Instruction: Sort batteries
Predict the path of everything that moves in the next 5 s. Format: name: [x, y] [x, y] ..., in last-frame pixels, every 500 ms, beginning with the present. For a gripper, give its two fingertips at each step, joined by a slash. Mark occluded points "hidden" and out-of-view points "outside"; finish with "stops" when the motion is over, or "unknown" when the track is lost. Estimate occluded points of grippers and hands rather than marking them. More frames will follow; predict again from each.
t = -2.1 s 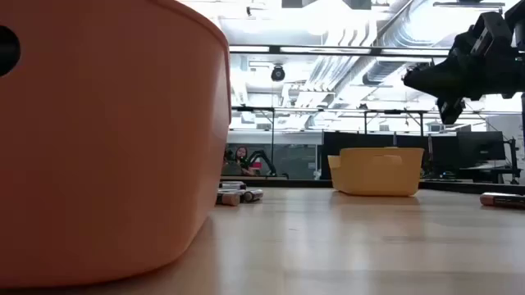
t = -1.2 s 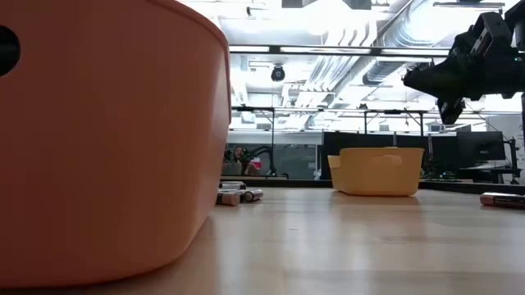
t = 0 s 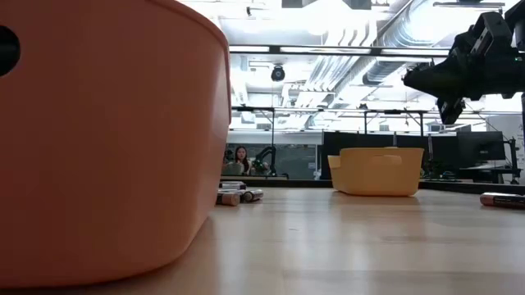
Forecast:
robot's right gripper: [404, 84]/[404, 84] [403, 84]/[403, 84] [404, 84]/[403, 84] [404, 84]/[404, 84] [404, 84]/[404, 84] [402, 81]/[402, 81] [413, 10]/[413, 10] outside outside outside outside

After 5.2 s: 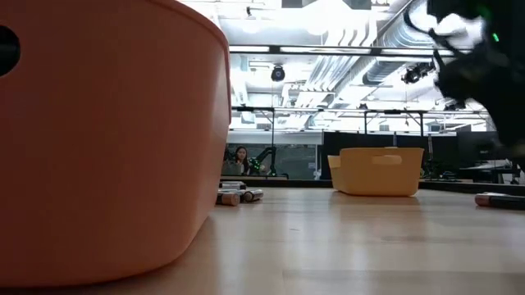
robot's right gripper: [506, 147]/[510, 148] [387, 118]/[395, 119] [416, 120]/[439, 125] [463, 144]/[493, 140] [494, 192]/outside [485, 204]/[523, 205] [494, 206]/[500, 206] [420, 107]/[424, 108] [381, 126]/[394, 128] [440, 79]/[459, 98] outside

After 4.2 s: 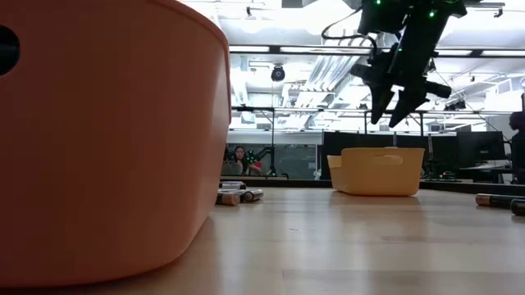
robot's right gripper: [374, 124]/[390, 127] outside outside outside outside outside outside outside outside outside [440, 84]/[440, 85]

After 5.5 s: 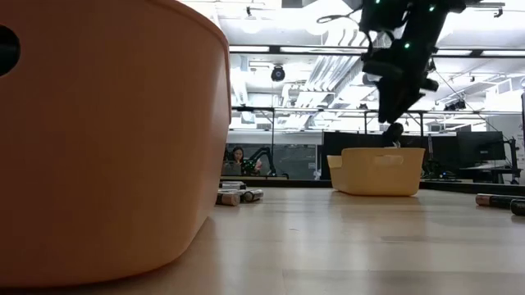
black and copper battery: hidden hidden hidden hidden hidden hidden hidden [422, 218] [350, 215] [291, 212] [249, 209]
robot's right gripper: [381, 124]/[389, 125] [458, 88]/[474, 107] outside outside outside outside [471, 94]/[474, 96] [368, 127]/[378, 129] [267, 103]/[277, 117] [245, 151]/[250, 156] [237, 178]/[243, 175]

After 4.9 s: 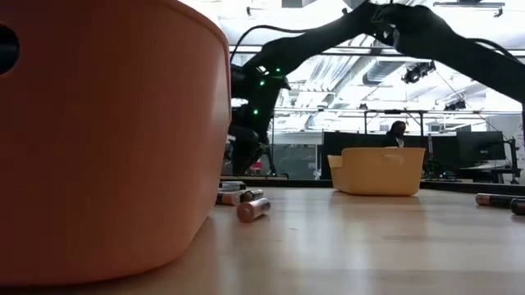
black and copper battery: [253, 210] [230, 208] stops
silver and black battery: [233, 185] [233, 185] [239, 187] [240, 187] [244, 187] [290, 123] [350, 108] hidden hidden hidden hidden
robot's left gripper: [142, 68]/[142, 68] [142, 68]/[142, 68] [142, 68]/[142, 68] [142, 68]/[142, 68] [142, 68]/[142, 68] [142, 68]/[142, 68] [142, 69]/[142, 69] [142, 69]/[142, 69] [142, 69]/[142, 69] [142, 69]/[142, 69] [149, 34]/[149, 34]
robot's right gripper: [237, 175]/[243, 173] [216, 172]/[230, 168] [226, 183]/[242, 185] [235, 174]/[249, 175] [241, 192]/[252, 191] [285, 121]/[287, 121] [353, 108]/[355, 107] [373, 133]/[378, 133] [347, 139]/[363, 140] [291, 105]/[303, 116] [287, 83]/[297, 95]

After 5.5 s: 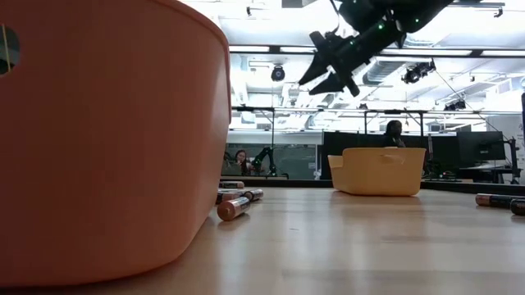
robot's left gripper: [111, 132]/[119, 126] [106, 155]/[116, 156] [119, 160]/[126, 163] [123, 164]/[127, 165] [107, 183]/[109, 187] [108, 154]/[109, 153] [129, 9]/[127, 4] [141, 8]/outside [139, 100]/[146, 93] [136, 136]/[129, 136] [126, 162]/[112, 162]
robot's right gripper: [300, 85]/[309, 95] [301, 84]/[309, 95] [297, 80]/[305, 92] [298, 81]/[306, 93] [299, 82]/[308, 93] [298, 80]/[307, 91] [296, 68]/[304, 81] stops

